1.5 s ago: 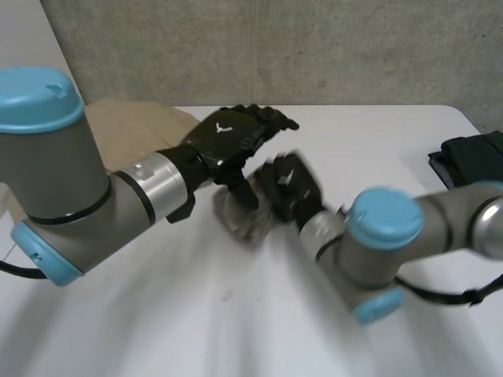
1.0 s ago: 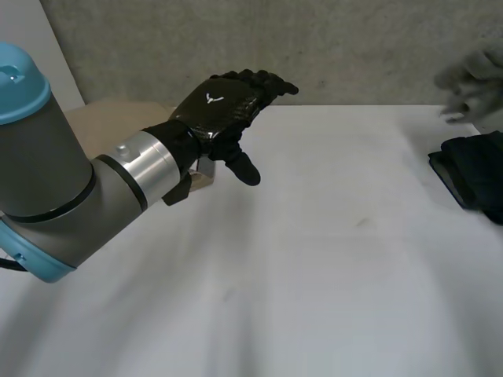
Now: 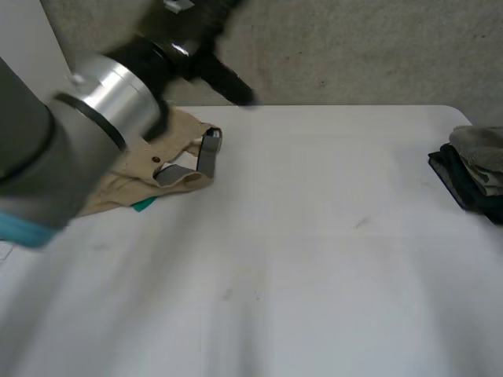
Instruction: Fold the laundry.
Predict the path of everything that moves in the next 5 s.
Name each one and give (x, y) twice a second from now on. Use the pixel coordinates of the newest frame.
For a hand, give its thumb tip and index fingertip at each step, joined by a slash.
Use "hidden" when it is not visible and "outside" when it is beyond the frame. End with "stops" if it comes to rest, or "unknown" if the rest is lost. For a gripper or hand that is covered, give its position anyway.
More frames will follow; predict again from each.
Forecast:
khaki shorts: (122, 161) (122, 161) (122, 161) (123, 160) (145, 157) (243, 209) (259, 223) (260, 243) (249, 233) (252, 224) (258, 221)
left robot hand: (250, 101)/(263, 0) (256, 141)/(275, 51) (262, 181)/(286, 102) (240, 207)/(265, 146) (165, 168)/(173, 138) (276, 231)/(306, 167) (221, 274)/(242, 197) (197, 224)/(211, 180) (178, 158)/(183, 138) (210, 216)/(230, 153) (244, 296)/(268, 232)
right robot hand: outside outside outside (423, 200)/(398, 123) (418, 215)/(392, 142) (417, 224)/(388, 151) (359, 273)/(335, 210) (359, 239)/(330, 198) (334, 205)/(309, 172) (324, 182)/(309, 150) (340, 181)/(326, 150)

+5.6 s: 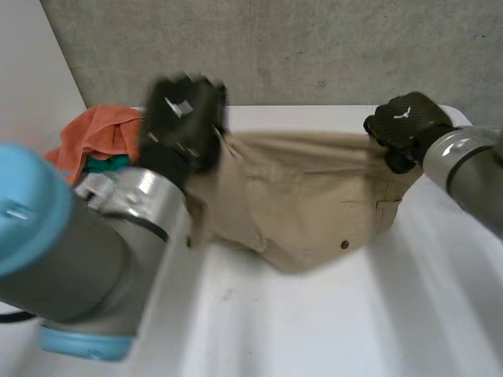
khaki shorts: (299, 195) (314, 201) (331, 109) (342, 147) (346, 186) (332, 200) (314, 95) (283, 148) (284, 161) (284, 174) (283, 178)
left robot hand: (212, 159)/(222, 132) (172, 158)/(181, 136) (154, 50)/(157, 33) (221, 200)/(225, 144) (220, 204)/(219, 170) (190, 156)/(195, 127) (192, 58)/(197, 35) (210, 192)/(222, 153) (208, 198)/(220, 162) (207, 203)/(218, 171) (205, 208)/(215, 177)
right robot hand: (391, 163)/(368, 130) (417, 171)/(385, 141) (400, 69)/(384, 38) (369, 117)/(344, 79) (379, 121)/(354, 77) (413, 156)/(387, 128) (419, 53)/(412, 27) (369, 173)/(349, 141) (376, 211)/(353, 176) (382, 249)/(356, 211) (381, 244)/(357, 210)

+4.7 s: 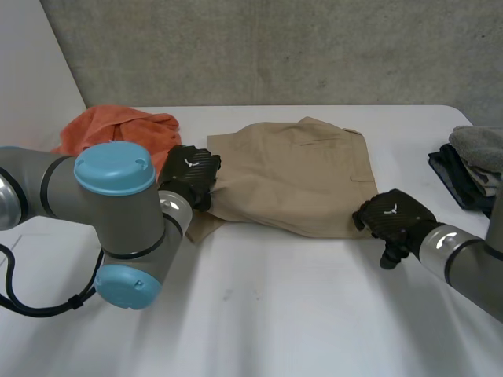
khaki shorts: (284, 179) (283, 177) (285, 181) (295, 196) (282, 69) (279, 168) (297, 271) (295, 227) (293, 215) (305, 220) (319, 229)
left robot hand: (207, 206)/(217, 174) (203, 209)/(213, 178) (196, 207)/(206, 175) (182, 196)/(194, 161) (165, 50)/(172, 29) (194, 213)/(204, 182) (186, 352)/(209, 322) (210, 201)/(229, 155) (215, 200)/(232, 134) (209, 213)/(221, 137) (215, 217)/(225, 139)
right robot hand: (385, 265)/(358, 225) (378, 230)/(357, 199) (392, 193)/(373, 168) (436, 153)/(414, 130) (437, 34)/(427, 22) (374, 193)/(358, 163) (439, 316)/(398, 289) (409, 219)/(386, 179) (392, 218)/(376, 173) (382, 226)/(363, 196) (359, 209)/(326, 168)

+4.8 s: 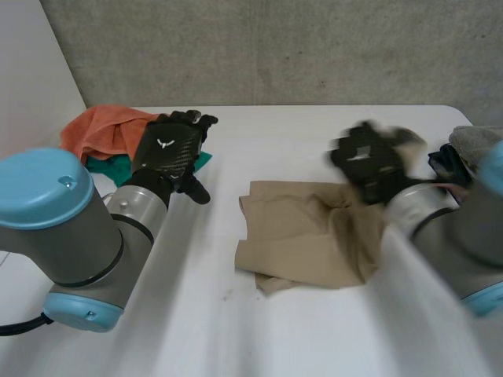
khaki shorts: (326, 226) (309, 232) (292, 238) (288, 238) (284, 237) (284, 201) (435, 108) (474, 107) (475, 132) (476, 147) (476, 147)
orange towel: (117, 147) (117, 147) (117, 147) (117, 147) (117, 147) (117, 147) (117, 147) (117, 147) (117, 147) (119, 146) (140, 155)
left robot hand: (206, 201)/(217, 120) (229, 240)/(236, 167) (251, 280)/(255, 214) (265, 257)/(296, 177) (277, 240)/(328, 148) (277, 234)/(327, 139) (277, 231)/(329, 135) (226, 189)/(263, 97) (162, 137)/(180, 50) (118, 120)/(123, 55) (120, 155)/(124, 125)
right robot hand: (365, 195)/(332, 157) (350, 231)/(316, 184) (335, 267)/(300, 210) (326, 284)/(289, 219) (318, 288)/(282, 219) (323, 212)/(300, 167) (423, 119)/(400, 105) (425, 120)/(399, 88) (397, 145)/(368, 82) (376, 193)/(341, 117) (371, 260)/(329, 193)

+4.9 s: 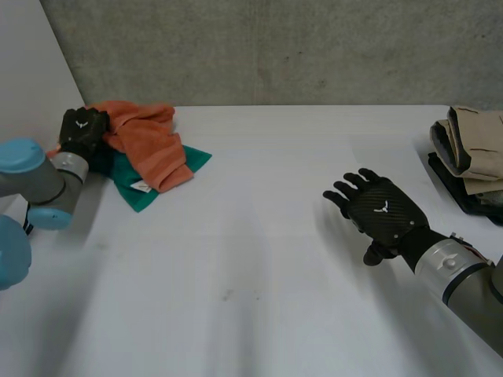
orange towel: (123, 144) (210, 200) (298, 257) (316, 269) (316, 269) (316, 268) (314, 247) (326, 233) (340, 166) (333, 144) (314, 181)
left robot hand: (107, 148)/(108, 123) (173, 186)/(187, 135) (238, 224)/(265, 148) (257, 267)/(274, 201) (277, 269)/(287, 208) (284, 263)/(288, 218) (257, 215)/(260, 192) (219, 172)/(225, 151) (203, 124)/(200, 57) (204, 114)/(200, 40) (208, 142)/(212, 107)
right robot hand: (369, 262)/(324, 194) (383, 256)/(348, 186) (396, 251)/(373, 179) (386, 265)/(362, 208) (380, 263)/(359, 215) (376, 259)/(358, 215) (390, 206)/(374, 170) (391, 161)/(376, 136) (375, 88)/(364, 61) (371, 69)/(359, 39) (376, 111)/(359, 83)

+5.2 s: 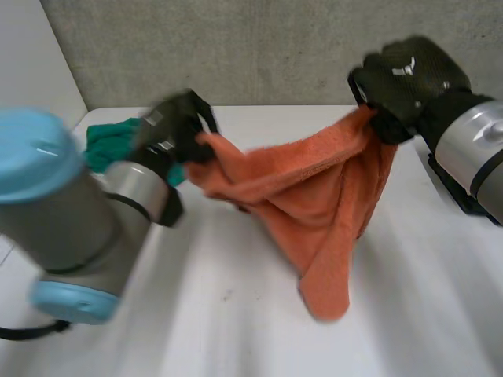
orange towel: (307, 196) (277, 124) (271, 168) (281, 201) (267, 203) (262, 200) (260, 196) (257, 194) (250, 194) (283, 199) (285, 152)
left robot hand: (210, 154)/(216, 134) (179, 57)/(182, 35) (172, 138)/(177, 117) (169, 148)/(174, 128) (154, 153)/(158, 136) (144, 156)/(147, 139) (135, 156)/(137, 139) (131, 160)/(133, 143) (134, 168)/(136, 152) (149, 182)/(153, 163) (154, 128)/(157, 106)
right robot hand: (378, 128)/(359, 101) (385, 64)/(370, 31) (354, 192)/(328, 156) (377, 240)/(350, 186) (394, 243)/(363, 202) (395, 232)/(366, 194) (394, 219)/(369, 178) (392, 213)/(371, 177) (389, 218)/(373, 196) (453, 131)/(434, 107) (435, 123)/(413, 89)

